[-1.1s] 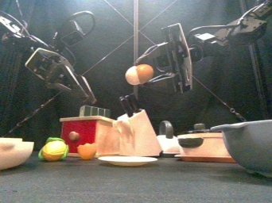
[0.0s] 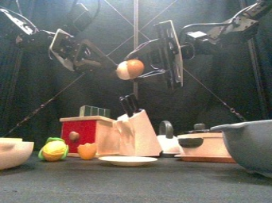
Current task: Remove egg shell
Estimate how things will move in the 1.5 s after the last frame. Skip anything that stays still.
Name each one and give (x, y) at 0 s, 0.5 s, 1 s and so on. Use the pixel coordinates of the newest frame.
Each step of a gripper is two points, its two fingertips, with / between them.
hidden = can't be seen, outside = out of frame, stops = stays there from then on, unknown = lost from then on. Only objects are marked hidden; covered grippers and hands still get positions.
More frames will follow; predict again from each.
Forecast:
left gripper: (119, 67)/(112, 69) (121, 67)/(114, 68) (125, 70)/(117, 70) (125, 71)/(118, 70)

